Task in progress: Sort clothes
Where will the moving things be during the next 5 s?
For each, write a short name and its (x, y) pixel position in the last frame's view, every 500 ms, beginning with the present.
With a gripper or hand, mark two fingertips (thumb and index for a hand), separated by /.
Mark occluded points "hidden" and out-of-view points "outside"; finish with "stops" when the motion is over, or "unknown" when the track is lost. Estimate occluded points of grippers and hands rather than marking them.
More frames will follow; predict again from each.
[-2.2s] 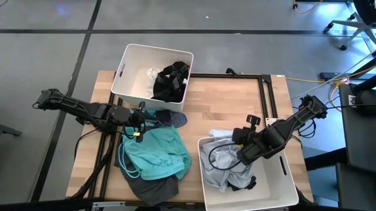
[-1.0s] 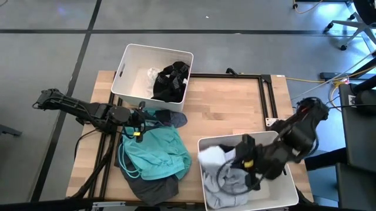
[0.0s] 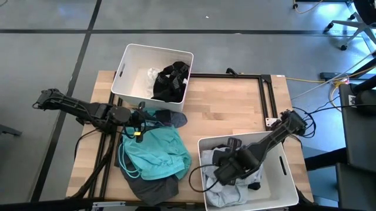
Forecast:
teal drawstring shorts: (155, 149) (155, 149) (155, 149) (155, 149) (155, 149) (155, 148) (156, 147) (156, 145) (156, 144) (155, 142) (158, 136)
robot's left gripper: (159, 121)/(159, 127) (159, 121)/(159, 127) (154, 120)/(154, 126) (149, 119)/(149, 125) stops
robot's right gripper: (224, 162)/(225, 157) (201, 138)/(205, 128) (169, 134)/(171, 123) (164, 154)/(163, 145) (171, 177)/(166, 168) (169, 158)/(167, 149) (159, 158)/(157, 148) (160, 155)/(159, 146) (160, 148)/(160, 148) (158, 143)/(158, 143) (166, 126)/(166, 126)

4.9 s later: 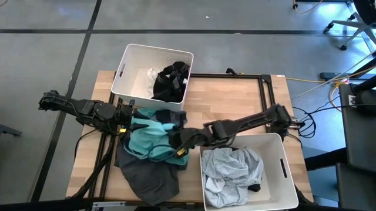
teal drawstring shorts: (156, 139) (165, 128) (184, 115) (204, 101) (225, 88) (242, 113) (238, 140) (225, 153) (225, 158) (229, 160) (230, 159)
blue-grey garment with white label: (173, 118) hidden hidden hidden hidden (189, 115) stops
white laundry basket: (248, 173) (248, 173) (248, 173) (248, 173) (248, 173) (248, 173) (248, 173) (248, 173) (248, 173) (248, 169) (249, 166)
robot's right gripper: (163, 131)/(163, 131) (177, 112)/(177, 111) (201, 89)/(201, 88) (222, 69)/(223, 69) (254, 53)/(254, 52) (284, 87)/(284, 86) (251, 123)/(251, 123) (234, 135)/(234, 134) (219, 147)/(219, 146) (218, 154)/(218, 154) (217, 155)/(217, 153)

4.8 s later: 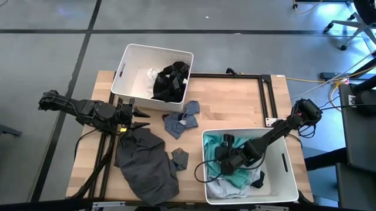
robot's right gripper: (217, 154)/(217, 154) (221, 159)/(222, 151) (212, 145)/(213, 137) (213, 152)/(213, 145) (216, 153)/(216, 145) (203, 144)/(204, 135) (184, 122)/(187, 114) (180, 127)/(182, 120) (178, 128)/(180, 122) (178, 127)/(180, 121) (180, 124)/(183, 118)

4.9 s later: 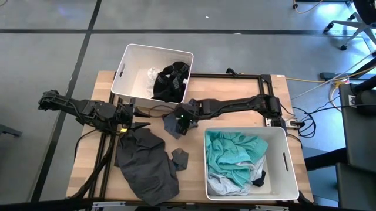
blue-grey garment with white label: (189, 115) (189, 115) (189, 115) (189, 115) (189, 114) (189, 114) (188, 116) (193, 122) (199, 130) (215, 135) (223, 151)
robot's right gripper: (180, 122)/(183, 116) (183, 124)/(186, 118) (187, 123)/(190, 117) (189, 121)/(192, 115) (187, 124)/(190, 119) (188, 122)/(188, 122) (187, 120)/(187, 119) (188, 120)/(188, 120) (204, 120)/(204, 120) (228, 129)/(228, 128) (239, 153)/(239, 153)

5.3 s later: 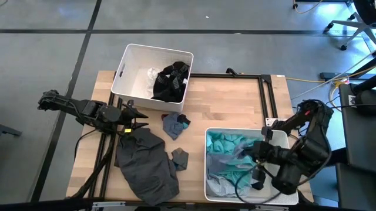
small blue-grey garment: (174, 126) (174, 126) (174, 126) (174, 126) (174, 126) (174, 126) (174, 126) (173, 123) (177, 122) (193, 115) (217, 113)
robot's right gripper: (241, 151)/(241, 150) (236, 142)/(238, 138) (212, 131)/(217, 120) (189, 119)/(194, 109) (178, 125)/(183, 116) (174, 130)/(178, 122) (174, 130)/(176, 125) (175, 127)/(175, 127) (180, 123)/(180, 122) (195, 109)/(195, 108) (220, 110)/(220, 109)

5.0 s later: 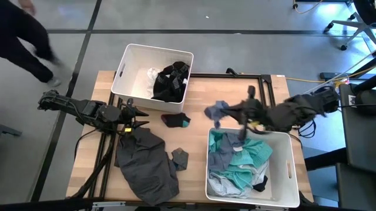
small blue-grey garment: (217, 113) (234, 145) (231, 145) stops
black sock with teal patch: (176, 120) (176, 120) (176, 120) (176, 120) (176, 120) (176, 120) (176, 120) (175, 120) (176, 120) (179, 119) (183, 119)
hand with wristwatch: (26, 12)/(33, 15) (73, 28)/(79, 29) (63, 49)/(68, 49) (28, 76)/(35, 76) (26, 84)/(33, 84) (17, 88)/(24, 87) outside outside outside outside outside
robot's right gripper: (220, 110)/(220, 109) (242, 144)/(242, 143) (236, 140)/(236, 139) (228, 143)/(229, 140) (225, 148)/(229, 140) (195, 111)/(200, 103) (182, 119)/(186, 112) (182, 124)/(185, 117) (182, 123)/(184, 118) (184, 120)/(185, 120) (186, 118)/(187, 117)

